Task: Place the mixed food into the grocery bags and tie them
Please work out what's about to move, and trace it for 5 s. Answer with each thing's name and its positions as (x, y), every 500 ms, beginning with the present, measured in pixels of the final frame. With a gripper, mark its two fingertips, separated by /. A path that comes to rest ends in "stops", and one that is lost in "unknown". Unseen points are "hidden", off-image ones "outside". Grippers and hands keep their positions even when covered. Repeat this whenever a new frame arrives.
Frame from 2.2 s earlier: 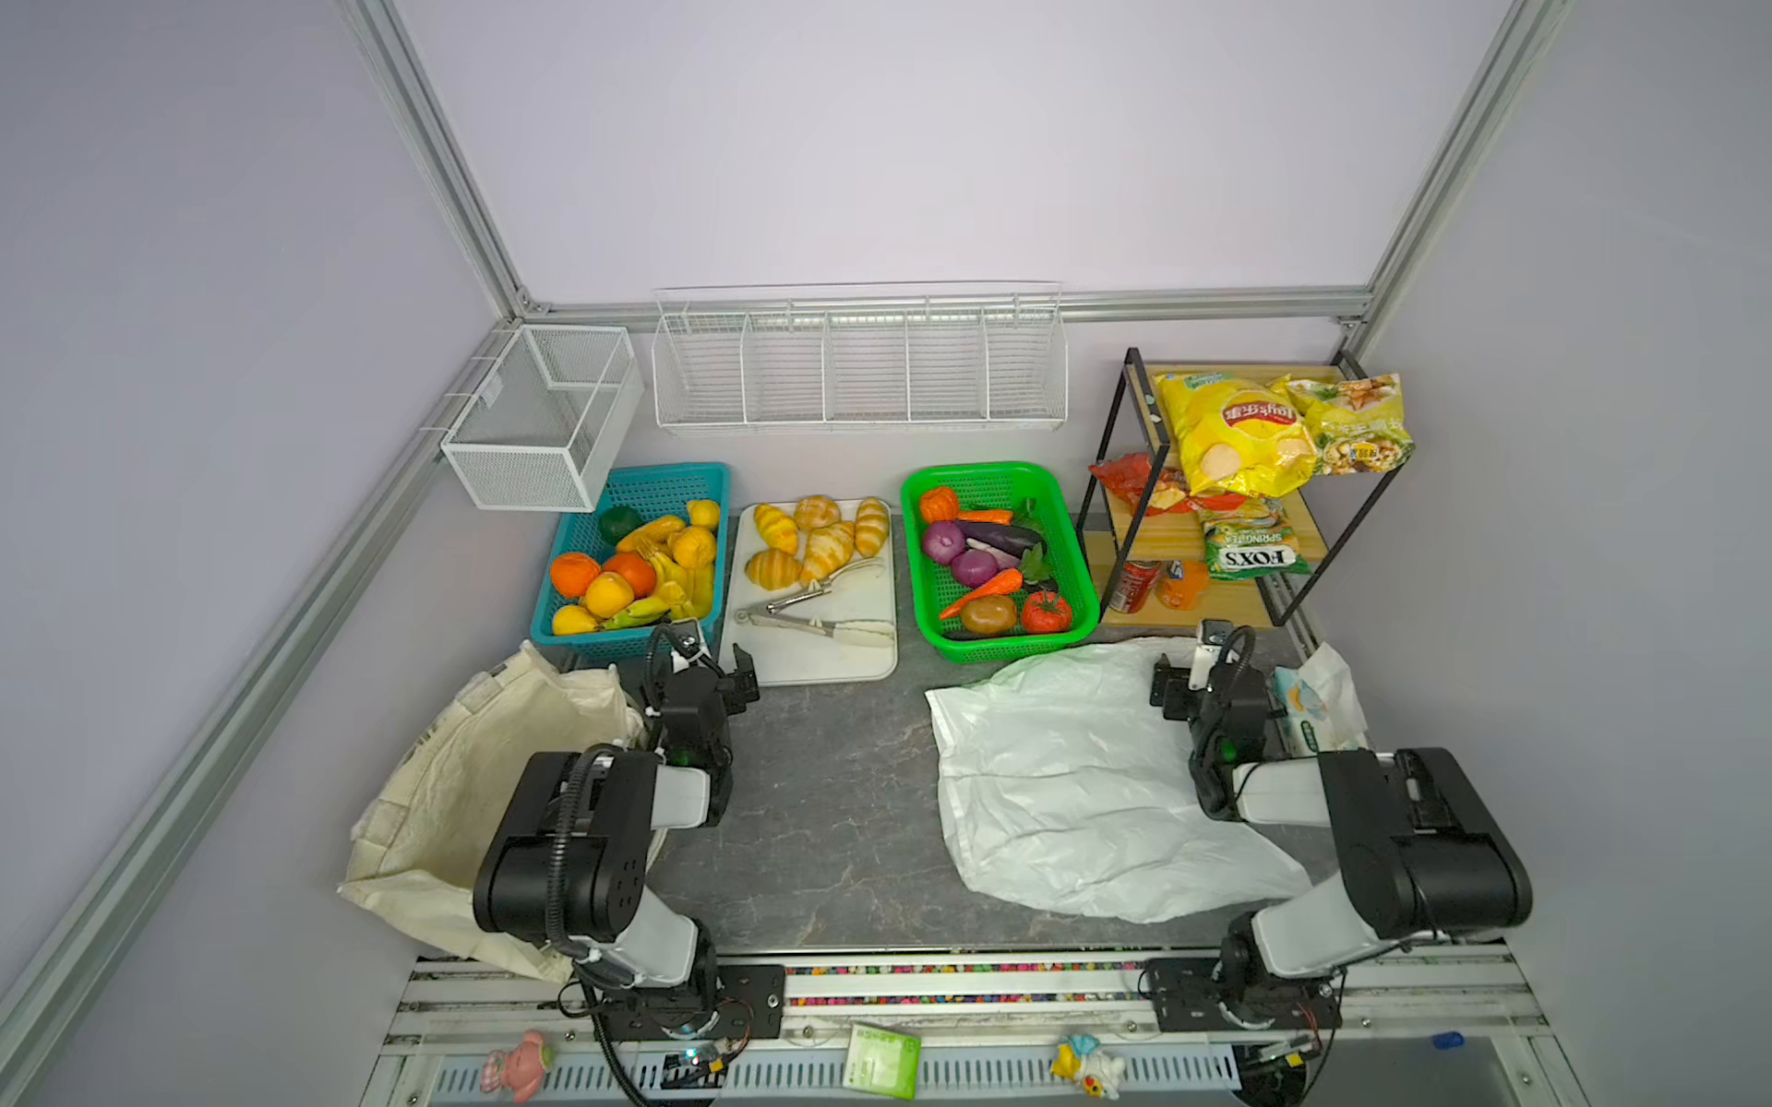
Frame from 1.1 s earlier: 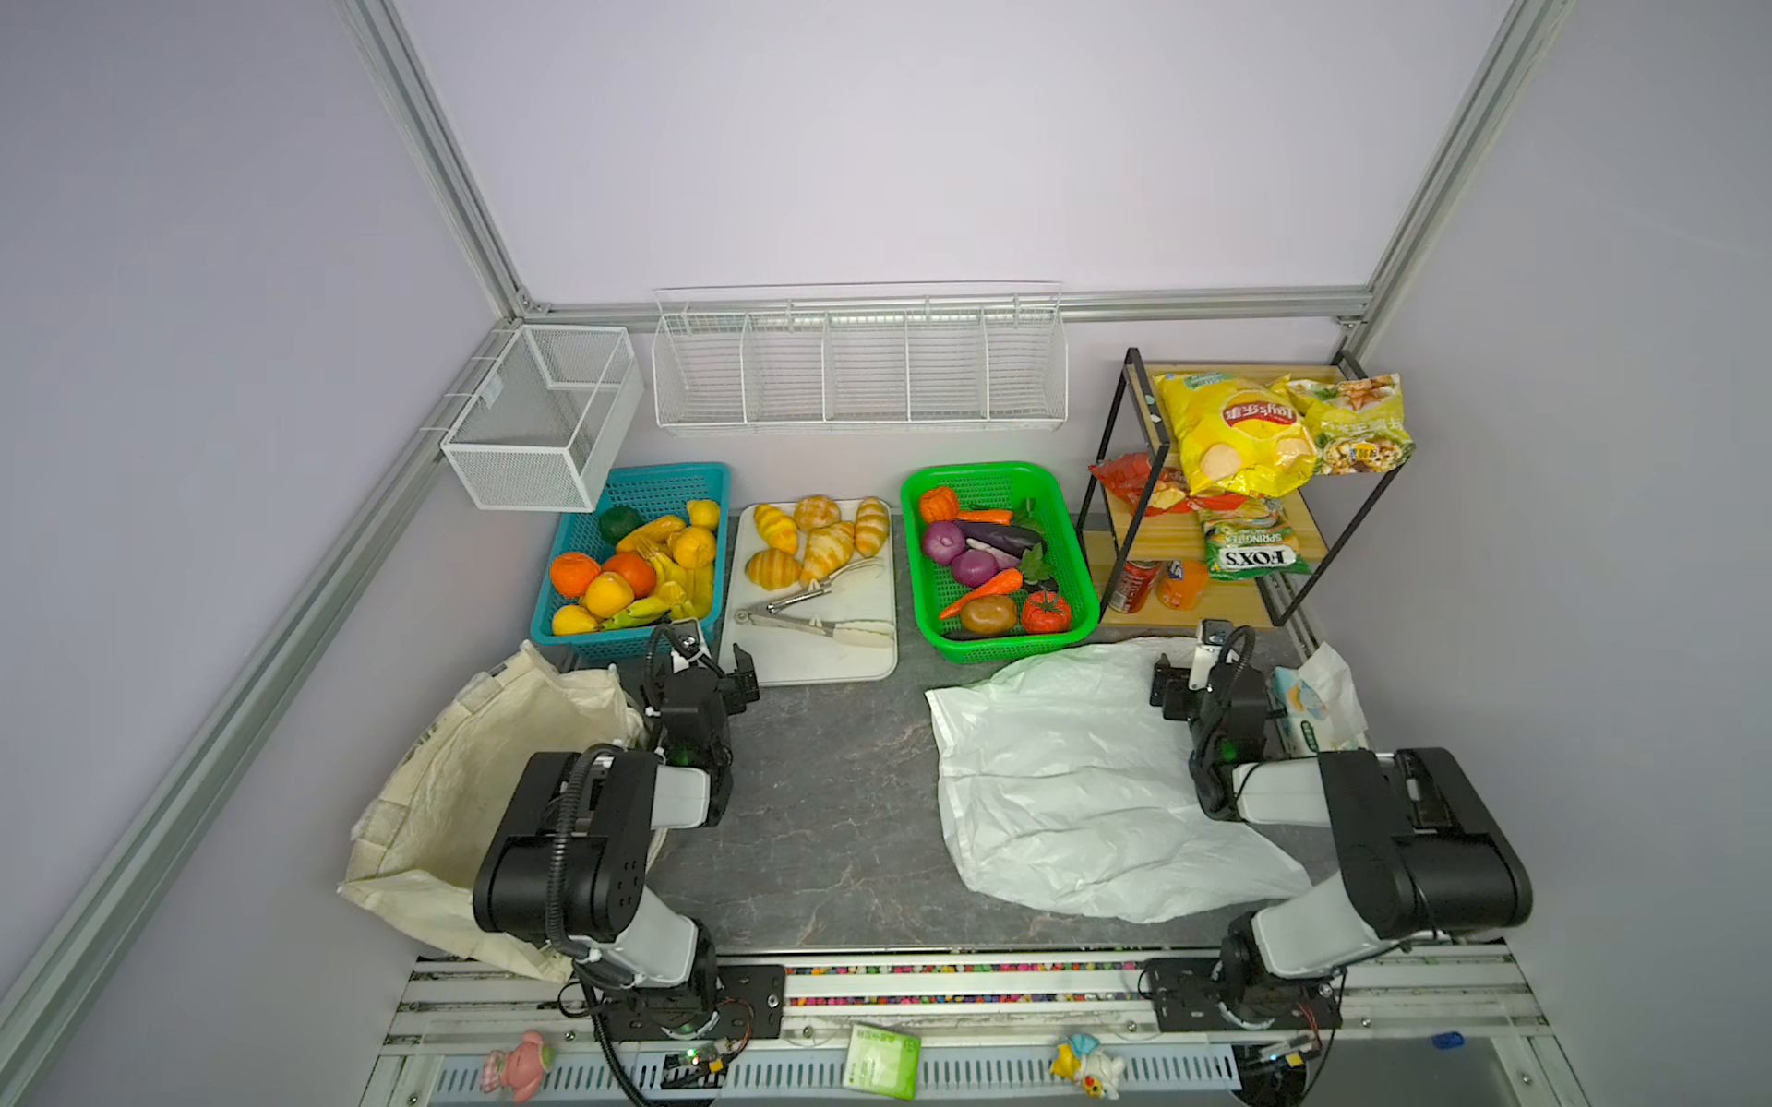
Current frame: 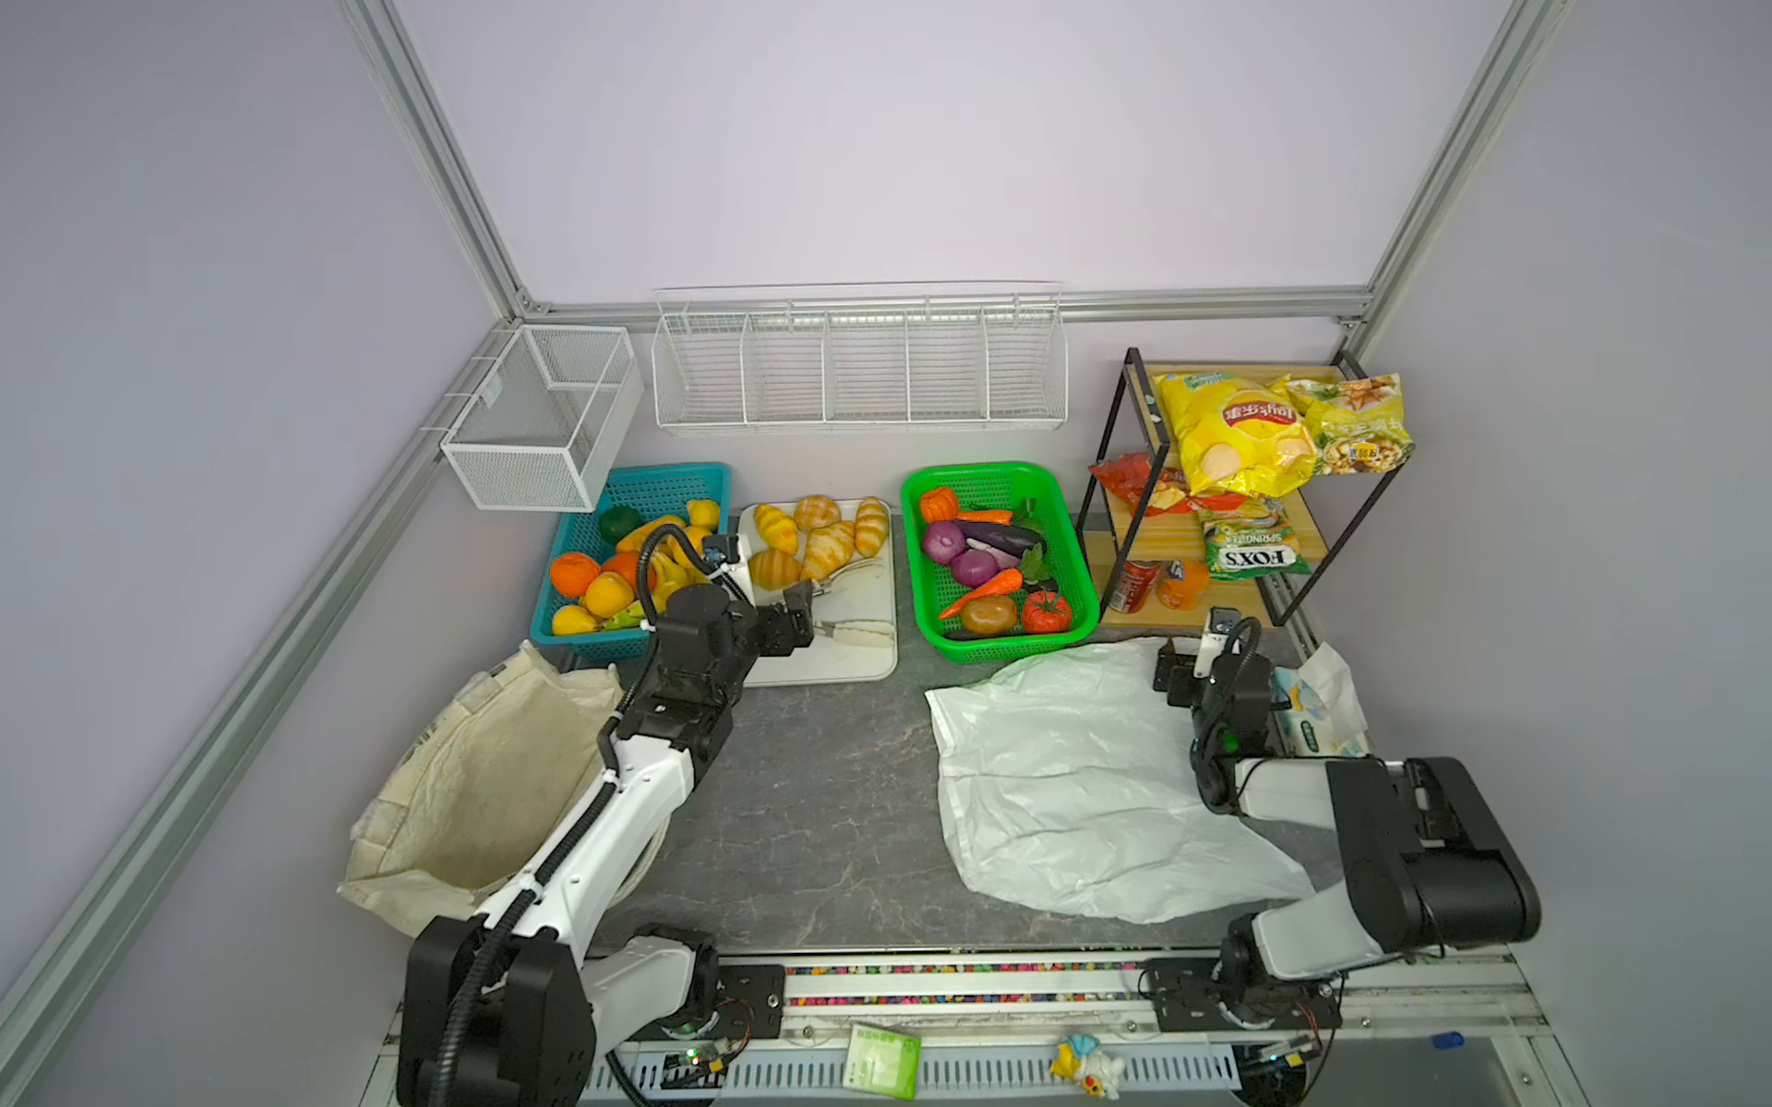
beige canvas tote bag: (498, 808) (498, 808) (498, 808) (608, 767) (710, 730) (770, 718) (787, 718) (786, 717) (789, 717) (801, 717) (814, 717)
robot's left gripper: (742, 587)/(806, 585) (587, 642)/(663, 612) (603, 717)/(642, 697) (715, 670)/(718, 669) (791, 657)/(794, 657) (862, 671)/(865, 671) (779, 601)/(824, 611) (748, 609)/(794, 629) (782, 619)/(785, 619) (821, 627)/(823, 626) (830, 631)/(831, 631)
robot's right gripper: (1169, 643)/(1235, 650) (1158, 620)/(1229, 625) (1135, 625)/(1200, 632) (1129, 626)/(1193, 633) (1126, 624)/(1189, 631) (1112, 622)/(1174, 628) (1090, 628)/(1151, 630) (1068, 634)/(1125, 633) (1037, 650)/(1091, 640) (966, 678)/(1005, 647) (911, 680)/(948, 651)

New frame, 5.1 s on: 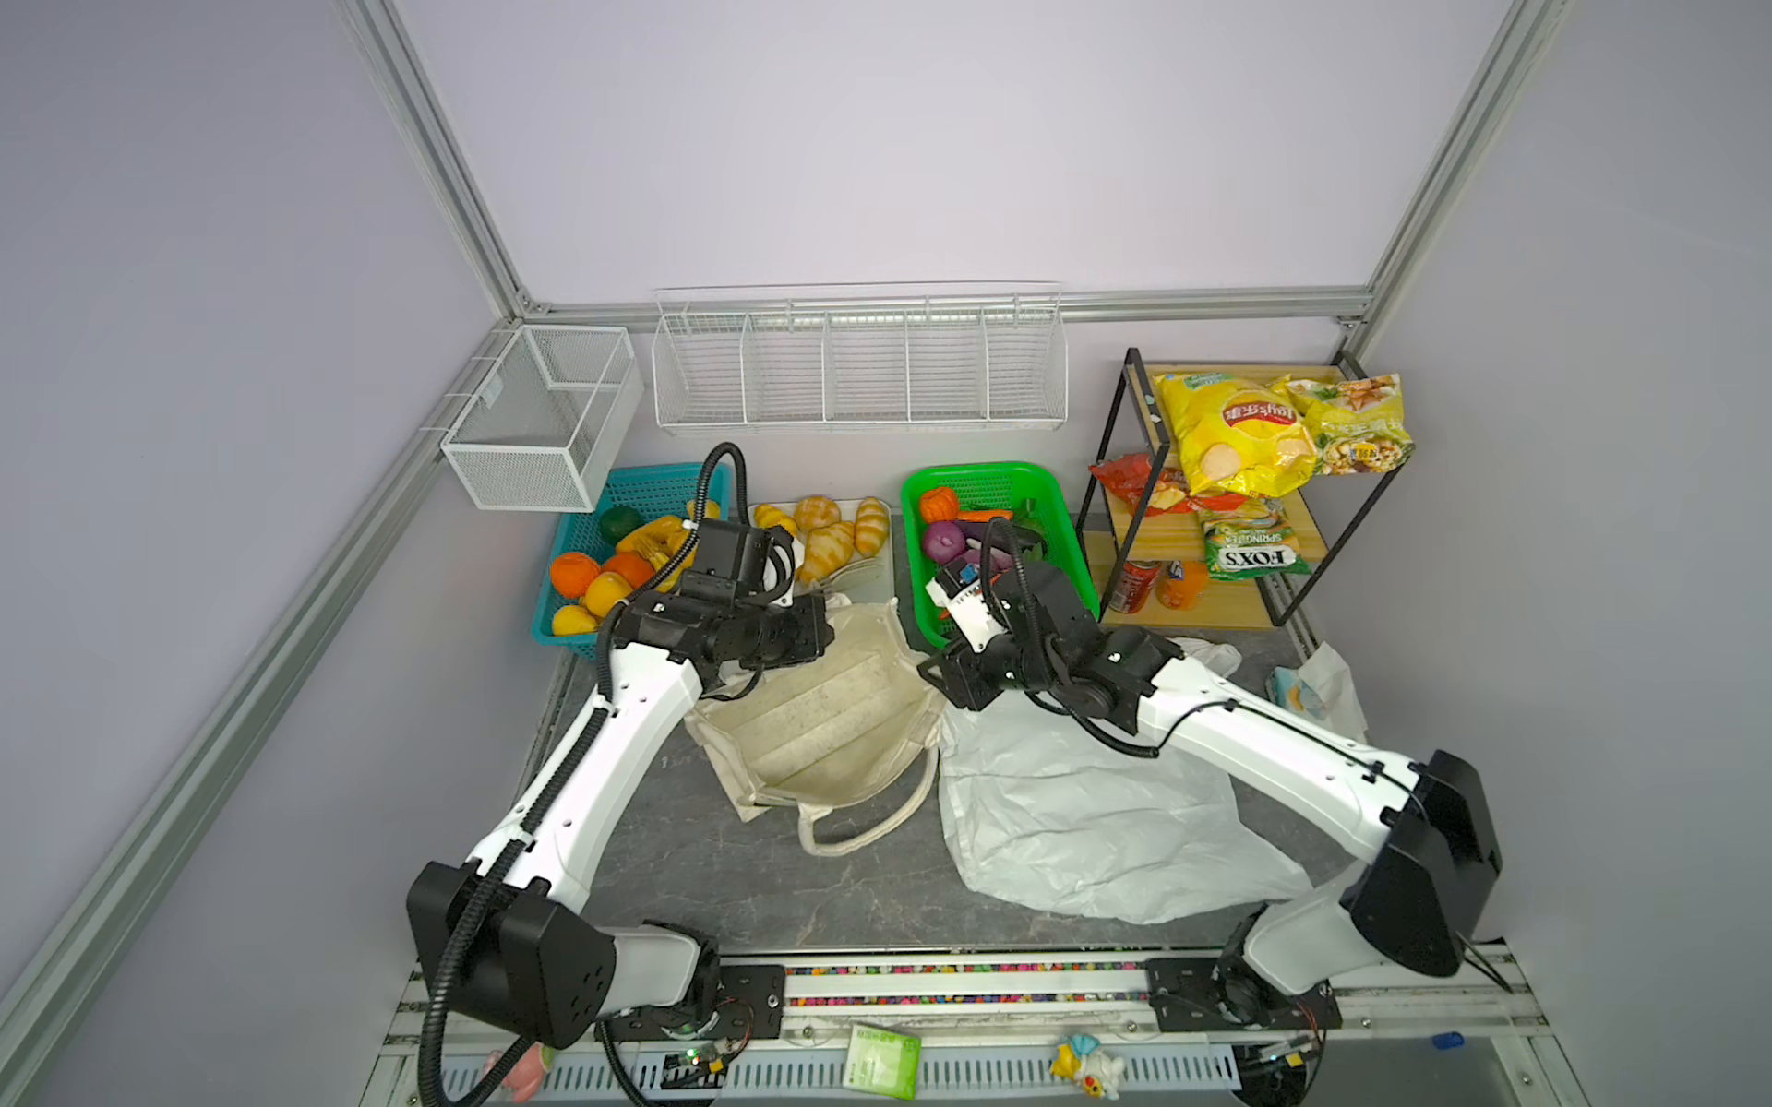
beige canvas tote bag: (817, 717) (859, 727) (883, 728) (889, 717) stops
yellow Lay's chips bag: (1235, 434) (1235, 434) (1235, 434) (1235, 434) (1235, 434) (1235, 434) (1235, 434) (1234, 434) (1232, 422) (1246, 395) (1219, 428)
robot's right gripper: (921, 670)/(947, 650) (954, 632)/(959, 628) (944, 629)/(948, 625) (932, 610)/(963, 582) (1058, 599)/(1116, 567) (1246, 507)/(1331, 524) (1268, 514)/(1331, 553) (1281, 457)/(1307, 483) (1297, 446)/(1302, 451) (1303, 404)/(1304, 405) (1281, 349)/(1282, 350)

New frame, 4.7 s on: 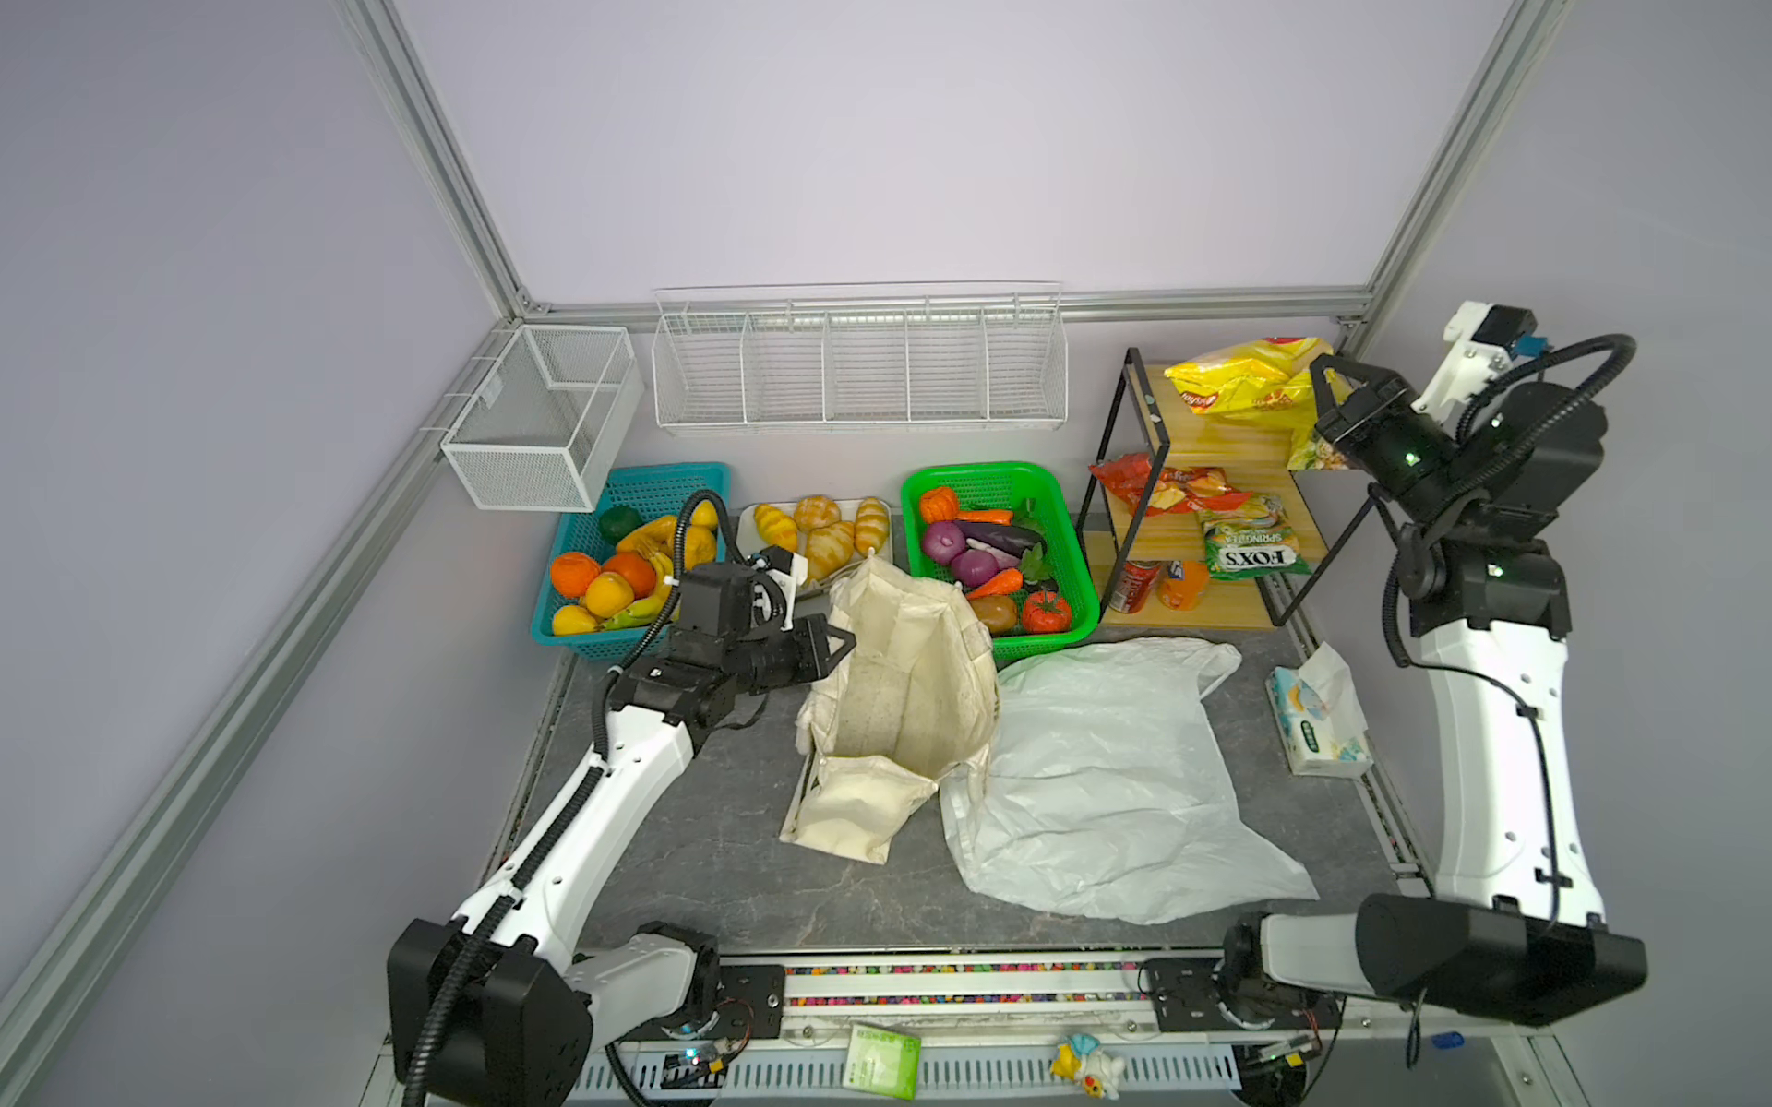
yellow Lay's chips bag: (1254, 382) (1155, 475) (938, 590) (918, 663) (891, 693) (887, 707) (892, 712) (912, 707) stops
robot's right gripper: (1315, 360)/(1316, 361) (1184, 388)/(1184, 388) (972, 541)/(972, 540) (924, 607)/(925, 607) (903, 658)/(904, 657) (887, 671)/(888, 670) (899, 681)/(913, 655) (1050, 552)/(1091, 528) (1300, 459)/(1350, 495) (1312, 444)/(1334, 488) (1309, 451)/(1320, 476)

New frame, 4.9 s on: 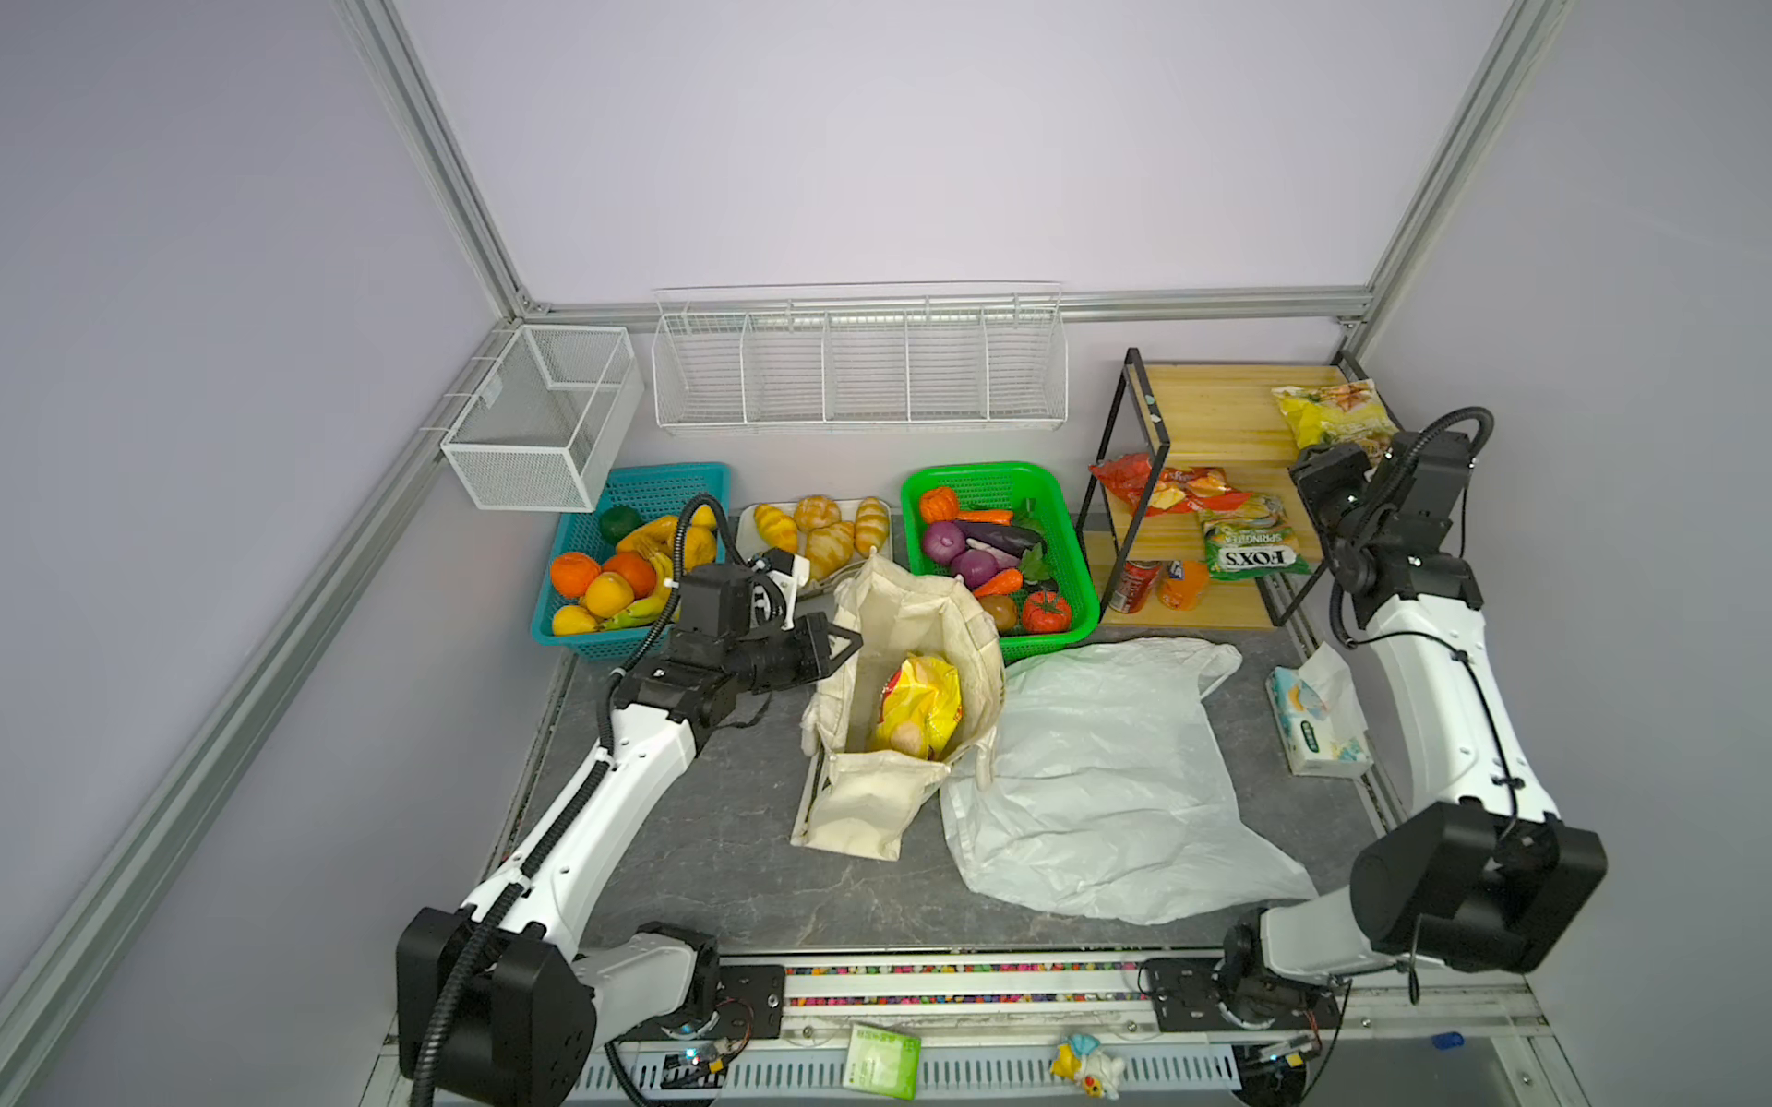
beige canvas tote bag: (897, 706) (897, 706) (897, 706) (897, 706) (897, 706) (897, 706) (897, 706) (897, 706) (860, 704) (823, 697) (767, 699)
yellow Lay's chips bag: (916, 706) (916, 706) (916, 706) (916, 706) (917, 706) (919, 709) (920, 711) (922, 709) (889, 716) (856, 729) (796, 742)
yellow-green snack packet: (1337, 418) (1334, 418) (1334, 429) (1100, 537) (900, 634) (918, 661) (891, 697) (868, 718) (846, 720) (814, 729) (746, 737)
robot's left gripper: (857, 641)/(858, 640) (857, 641)/(859, 640) (857, 641)/(859, 641) (857, 642)/(858, 641) (854, 640)/(856, 640) (854, 640)/(855, 640) (854, 640)/(855, 640) (854, 640)/(855, 640) (821, 634)/(822, 633) (758, 631)/(759, 630) (697, 635)/(699, 634)
robot's right gripper: (1308, 449)/(1321, 479) (1324, 452)/(1326, 457) (1322, 445)/(1322, 446) (1074, 533)/(1075, 532) (946, 663)/(947, 661) (976, 672)/(978, 671) (924, 711)/(947, 686) (980, 664)/(1010, 653) (947, 673)/(948, 672) (890, 677)/(891, 676) (830, 701)/(831, 701)

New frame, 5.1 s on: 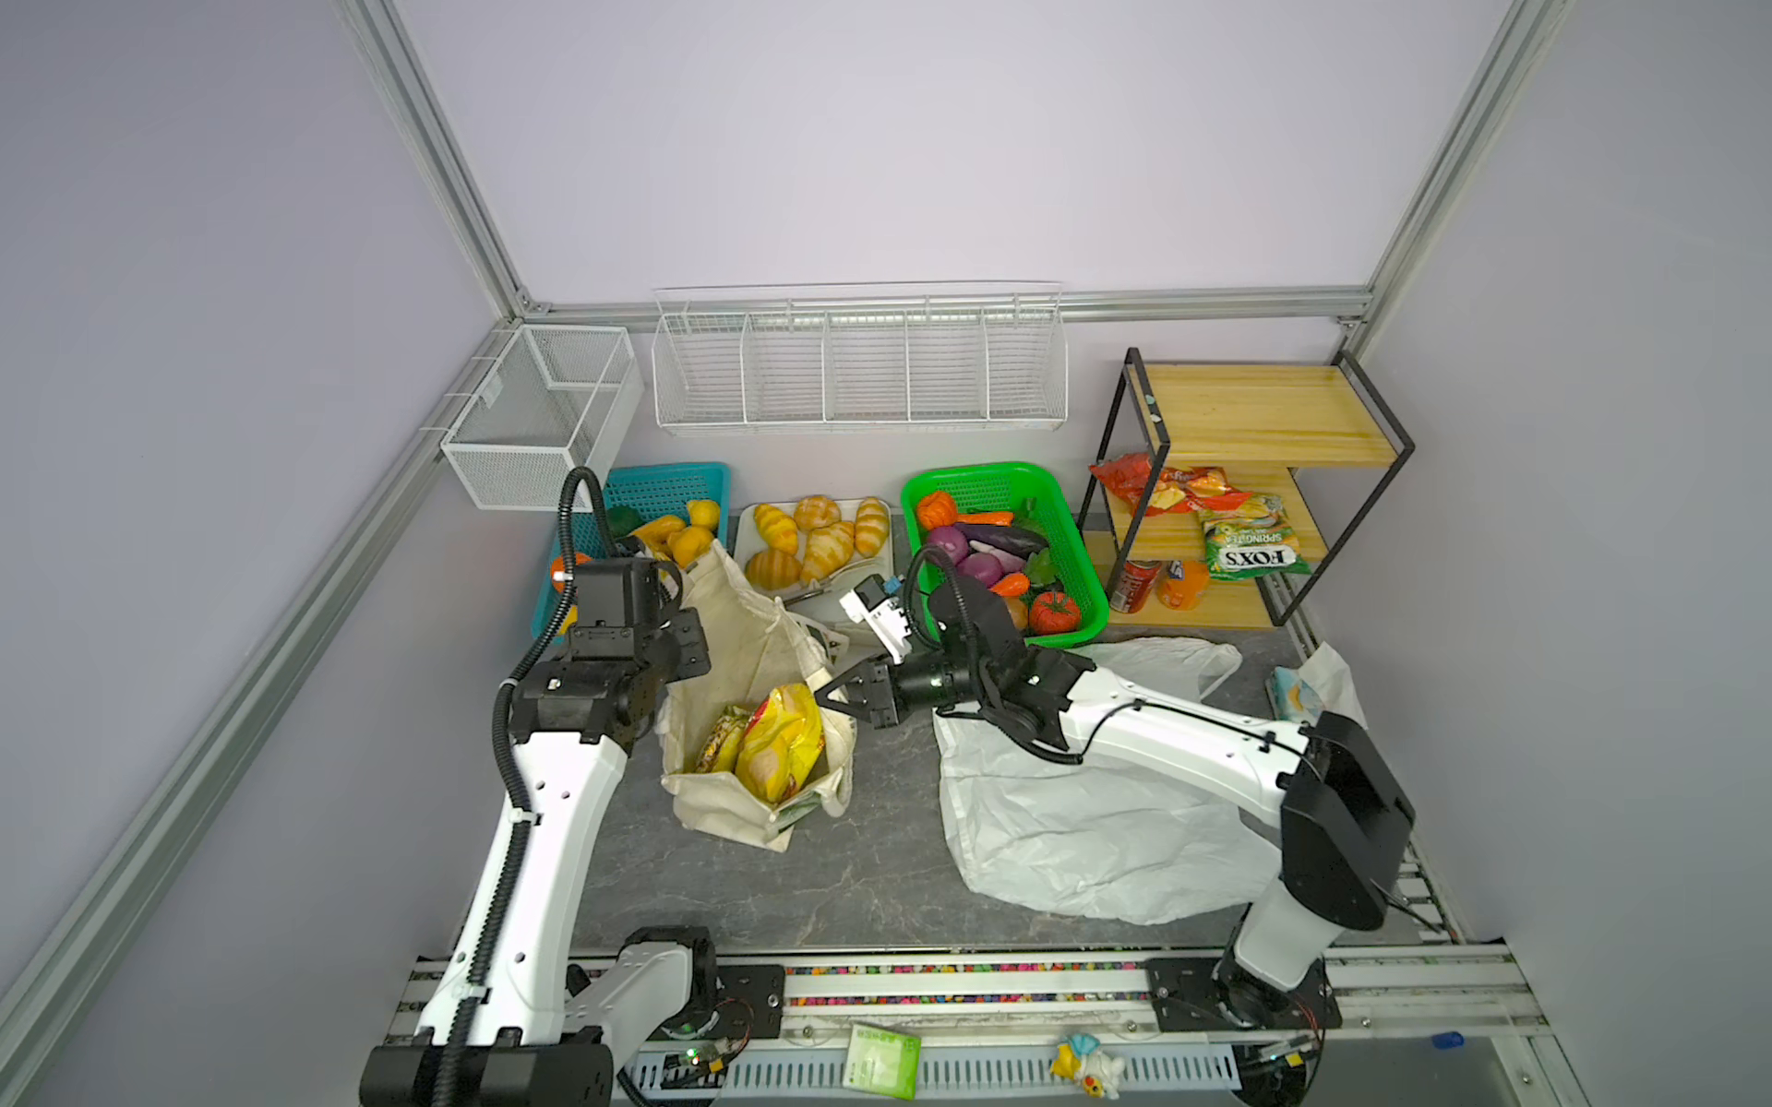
beige canvas tote bag: (750, 700) (700, 722) (668, 736) (637, 733) (625, 730) stops
yellow Lay's chips bag: (778, 744) (728, 758) (694, 762) (669, 755) (667, 753) (664, 753) (664, 753) (664, 753) (664, 753) hidden hidden
yellow-green snack packet: (725, 739) (675, 753) (641, 760) (623, 767) hidden (620, 764) stops
white plastic bag: (1102, 783) (1102, 783) (1102, 783) (1102, 783) (1102, 783) (1102, 783) (1135, 764) (1168, 744) (1220, 686) (1144, 683) (1104, 681)
robot's left gripper: (671, 636)/(674, 635) (623, 645)/(625, 644) (596, 648)/(617, 646) (544, 639)/(605, 627) (746, 584)/(800, 586) (914, 655)/(957, 664) (915, 647)/(960, 659) (904, 636)/(948, 648) (858, 620)/(902, 623) (858, 637)/(897, 632) (894, 655)/(927, 658)
robot's right gripper: (815, 699)/(816, 699) (771, 714)/(773, 713) (772, 732)/(783, 728) (866, 667)/(891, 651) (1028, 661)/(1079, 653) (1182, 696)/(1242, 722) (1179, 730)/(1197, 740) (1206, 648)/(1208, 648) (1282, 607)/(1284, 607) (986, 709)/(989, 707) (947, 705)/(960, 694)

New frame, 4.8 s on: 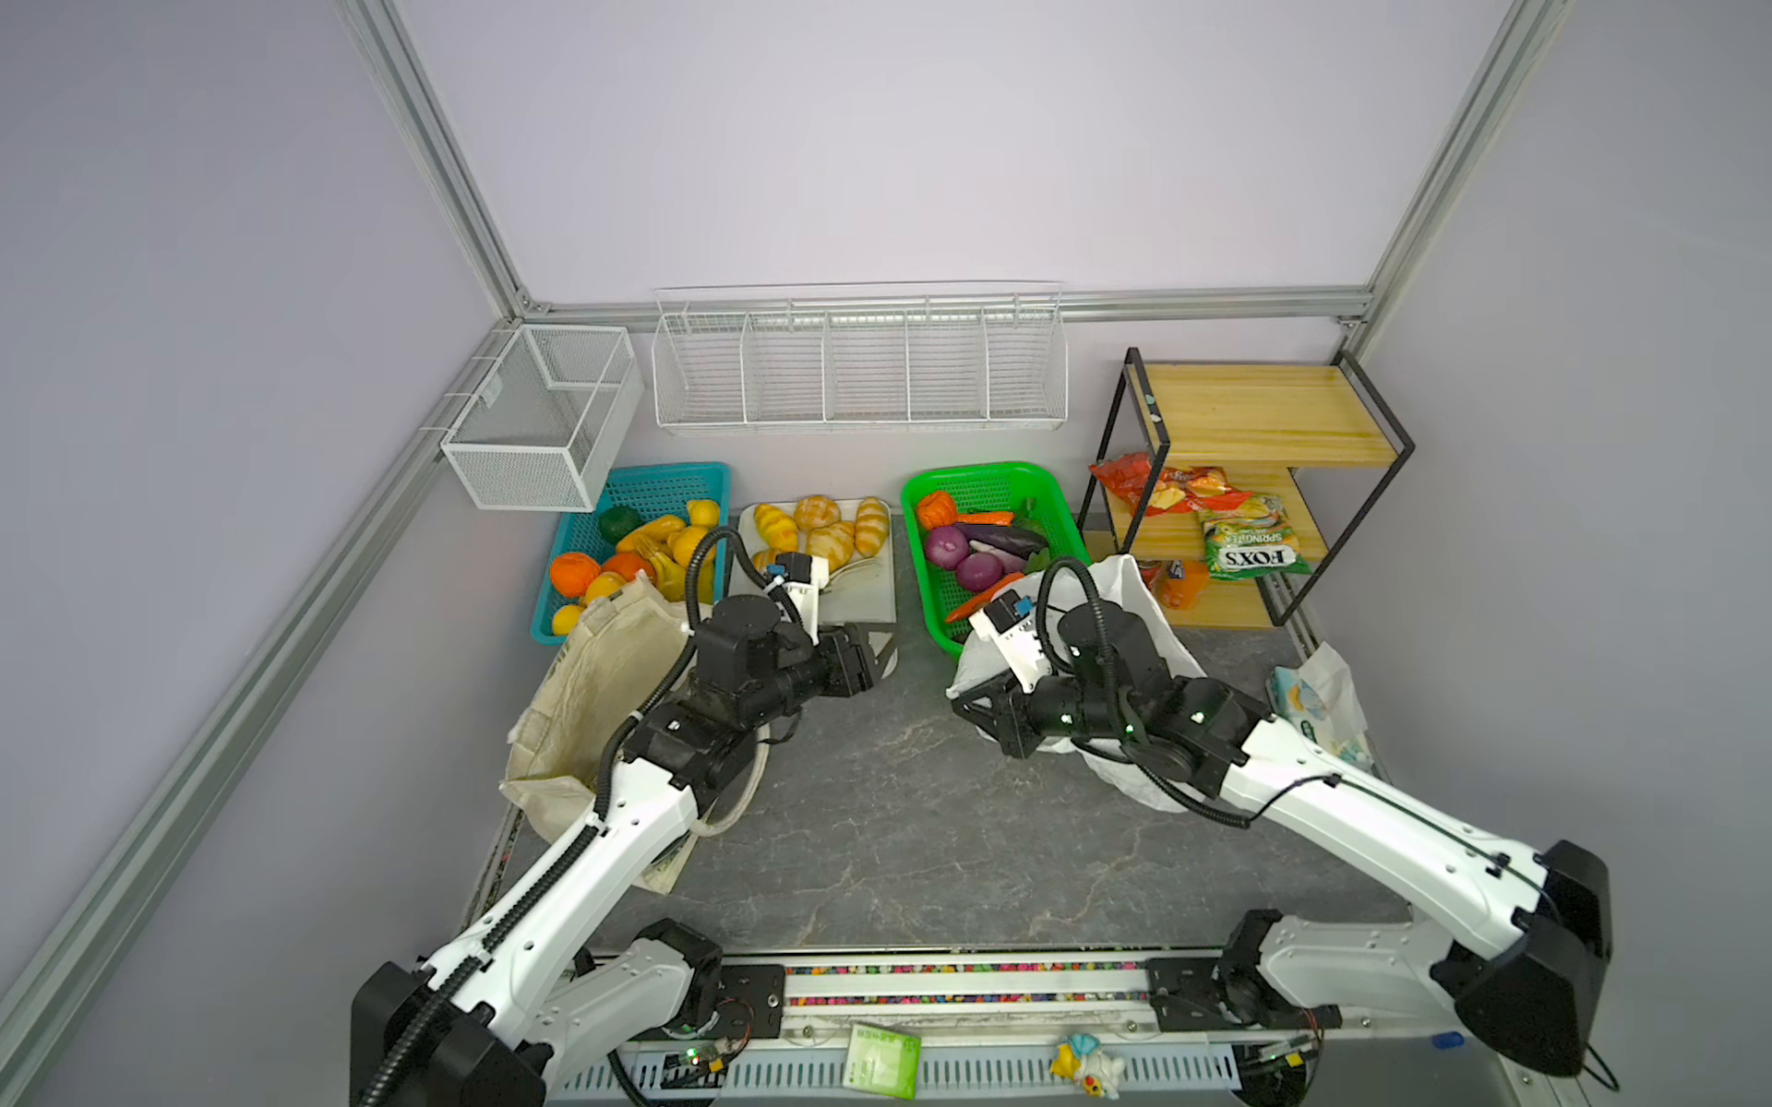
white plastic bag: (1099, 681) (1112, 682) (1124, 683) (1127, 684) (1073, 707) (1068, 714) (1060, 706) (1070, 706) (1067, 708) (1071, 711) (1113, 720)
robot's left gripper: (862, 633)/(898, 631) (904, 680)/(934, 680) (950, 691)/(977, 701) (993, 695)/(1006, 696) (963, 698)/(964, 697) (964, 699)/(965, 699) (963, 709)/(964, 709) (953, 701)/(993, 722) (934, 663)/(991, 705) (969, 629)/(1008, 662) (1032, 671)/(1033, 673)
robot's right gripper: (953, 707)/(957, 703) (945, 722)/(967, 700) (962, 696)/(983, 676) (966, 674)/(990, 655) (1104, 646)/(1158, 613) (1056, 748)/(1119, 714) (1108, 688)/(1119, 686) (1123, 681)/(1125, 681) (1096, 691)/(1098, 691) (1098, 699)/(1099, 699) (1162, 694)/(1170, 692)

